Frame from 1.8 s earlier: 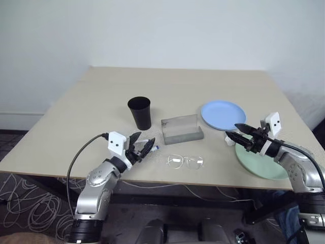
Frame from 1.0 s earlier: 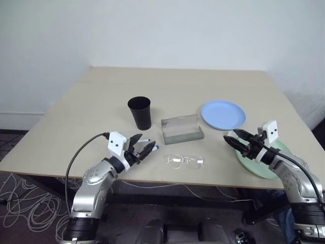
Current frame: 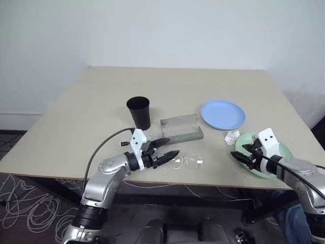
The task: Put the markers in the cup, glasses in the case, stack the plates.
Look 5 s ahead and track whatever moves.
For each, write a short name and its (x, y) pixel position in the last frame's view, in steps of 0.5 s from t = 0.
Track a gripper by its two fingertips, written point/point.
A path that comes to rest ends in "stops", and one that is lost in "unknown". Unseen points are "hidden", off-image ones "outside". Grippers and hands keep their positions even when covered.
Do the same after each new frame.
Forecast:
green plate: (265, 156) (262, 149) (262, 142) (247, 129) (233, 115) (220, 111) stops
crumpled white tissue: (232, 138) (229, 137) (228, 136) (228, 136) (228, 136) (228, 136) (228, 136) (228, 136) (226, 137) (223, 131) (221, 124)
left gripper: (170, 139)/(180, 150) (174, 139)/(184, 150) (177, 139)/(187, 150) (177, 138)/(187, 149) (177, 137)/(186, 149) stops
right gripper: (242, 145)/(231, 152) (239, 140)/(232, 146) (236, 136)/(233, 141) (227, 125)/(224, 131) (219, 115)/(215, 120) (216, 108)/(207, 117) (232, 109)/(219, 121) (237, 121)/(222, 130) (230, 131)/(222, 135) (225, 125)/(222, 128) (224, 117)/(221, 119)

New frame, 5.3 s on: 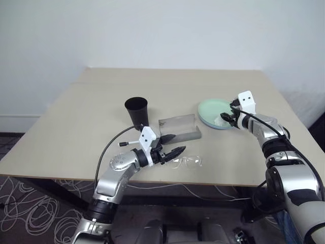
clear glasses: (184, 162) (182, 161) (182, 161) (182, 161) (182, 161) (182, 160) (183, 158) (184, 146) (183, 123) (179, 121) (179, 128)
left gripper: (176, 135)/(186, 146) (172, 133)/(181, 145) (177, 135)/(180, 150) (183, 145)/(180, 159) (185, 149)/(181, 163) (186, 153)/(184, 158) (185, 153)/(184, 155) (186, 142)/(185, 144) (185, 120)/(184, 123) (181, 118)/(180, 120) (180, 128)/(179, 130)
right gripper: (223, 113)/(220, 115) (226, 115)/(212, 125) (216, 131)/(207, 145) (215, 137)/(204, 150) (216, 144)/(204, 155) stops

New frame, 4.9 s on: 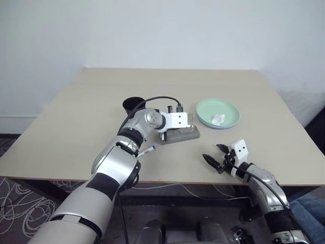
clear glasses: (178, 126) (181, 134) (184, 145) (183, 138) stops
grey glasses case: (178, 130) (179, 132) (183, 135) stops
left gripper: (180, 127)/(179, 129) (182, 134)/(181, 136) (182, 147)/(181, 150) (183, 137)/(182, 139) (183, 127)/(182, 129) (180, 122)/(179, 123) (173, 121)/(171, 123) (169, 121)/(168, 123) (166, 117)/(165, 118) (169, 113)/(168, 115) (171, 116)/(170, 118)
right gripper: (216, 144)/(203, 154) (215, 144)/(202, 154) (214, 144)/(201, 154) (214, 145)/(201, 154) (213, 145)/(200, 154) (212, 143)/(199, 153) (212, 142)/(199, 151) (212, 141)/(199, 151) (212, 140)/(198, 149) (211, 136)/(197, 147) (209, 138)/(196, 148)

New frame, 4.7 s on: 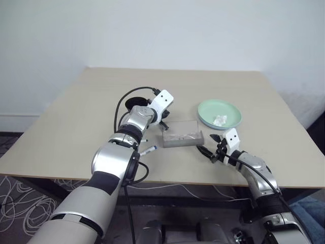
clear glasses: (183, 136) (183, 136) (183, 136) (183, 136) (183, 136) (183, 137) (183, 137) (184, 138) (187, 140) (189, 142) hidden
grey glasses case: (183, 134) (183, 134) (183, 134) (183, 134) (183, 134) (183, 134) (183, 134) (183, 134) (186, 137) (188, 139) (189, 142)
left gripper: (170, 112)/(169, 113) (171, 119)/(170, 121) (173, 126)/(172, 128) (172, 123)/(171, 125) (174, 124)/(173, 125) (178, 129)/(177, 131) (178, 131)/(177, 133) (177, 131)/(176, 133) (179, 133)/(179, 136) (184, 130)/(188, 140) (189, 134)/(193, 149)
right gripper: (210, 135)/(196, 145) (209, 140)/(196, 150) (209, 145)/(196, 156) (208, 146)/(195, 156) (209, 148)/(195, 160) (210, 150)/(196, 161) (211, 151)/(197, 161) (209, 148)/(195, 159) (207, 144)/(193, 156) (206, 142)/(193, 153) (207, 141)/(194, 152)

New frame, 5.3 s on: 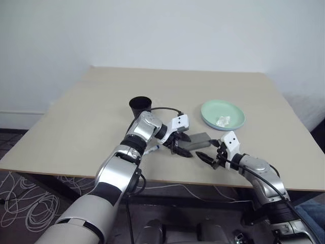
blue-capped marker: (142, 155) (142, 155) (142, 155) (141, 155) (141, 155) (141, 155) (141, 155) (141, 155) (141, 155) (142, 154) (158, 97)
left gripper: (191, 141)/(193, 157) (192, 132)/(198, 144) (190, 136)/(191, 139) (183, 136)/(184, 138) (167, 136)/(170, 142) (153, 139)/(159, 150) (143, 141)/(149, 157) (142, 146)/(148, 160) (141, 149)/(146, 161) (141, 152)/(143, 156) (157, 96)/(160, 99)
right gripper: (209, 141)/(196, 151) (211, 137)/(198, 148) (218, 139)/(204, 149) (216, 139)/(202, 148) (213, 139)/(199, 148) (211, 138)/(197, 148) (209, 137)/(194, 147) stops

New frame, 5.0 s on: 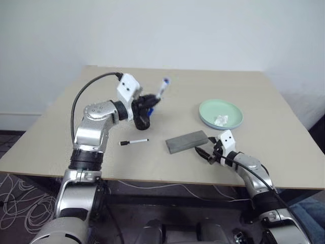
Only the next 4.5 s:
crumpled white tissue: (221, 121) (221, 121) (221, 121) (220, 121) (215, 120) stops
blue-capped marker: (158, 97) (133, 77) hidden hidden hidden hidden (133, 113) stops
black-capped marker: (134, 142) (135, 142) (135, 142) (134, 142) (129, 144) (129, 144) (129, 144) (135, 129) (144, 103) (153, 78)
left gripper: (157, 96)/(160, 99) (131, 76)/(136, 78) (133, 76)/(145, 82) (140, 84)/(154, 94) (146, 116)/(151, 132) (128, 127)/(135, 143) (127, 137)/(130, 150) (133, 127)/(134, 134) (142, 104)/(144, 108) (151, 80)/(154, 83)

